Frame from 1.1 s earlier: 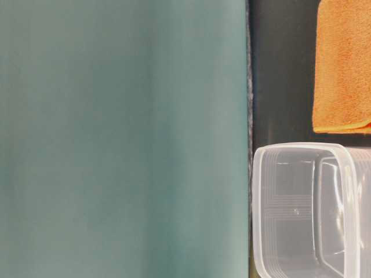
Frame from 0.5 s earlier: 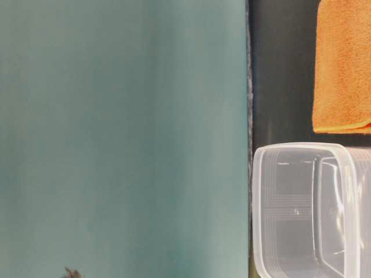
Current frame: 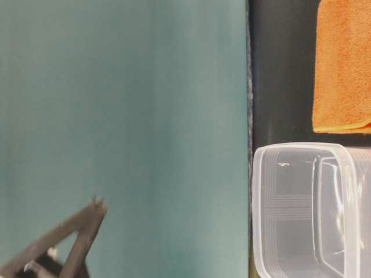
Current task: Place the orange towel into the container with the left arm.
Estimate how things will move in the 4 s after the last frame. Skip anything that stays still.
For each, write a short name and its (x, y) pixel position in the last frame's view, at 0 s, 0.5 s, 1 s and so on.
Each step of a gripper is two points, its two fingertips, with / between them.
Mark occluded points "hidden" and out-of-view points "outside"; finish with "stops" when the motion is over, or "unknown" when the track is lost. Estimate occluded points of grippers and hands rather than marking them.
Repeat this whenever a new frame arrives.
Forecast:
orange towel: (344, 65) (344, 65) (346, 64) (349, 63) (350, 63) (242, 133) (189, 181) (209, 200) (227, 219)
black robot gripper: (96, 197)/(105, 204) (227, 98)/(233, 108) (299, 56)/(303, 67) (335, 49)/(337, 59) (367, 45)/(367, 54) (231, 131)/(232, 138) (163, 189)/(165, 195) (184, 211)/(186, 218) (203, 231)/(206, 240)

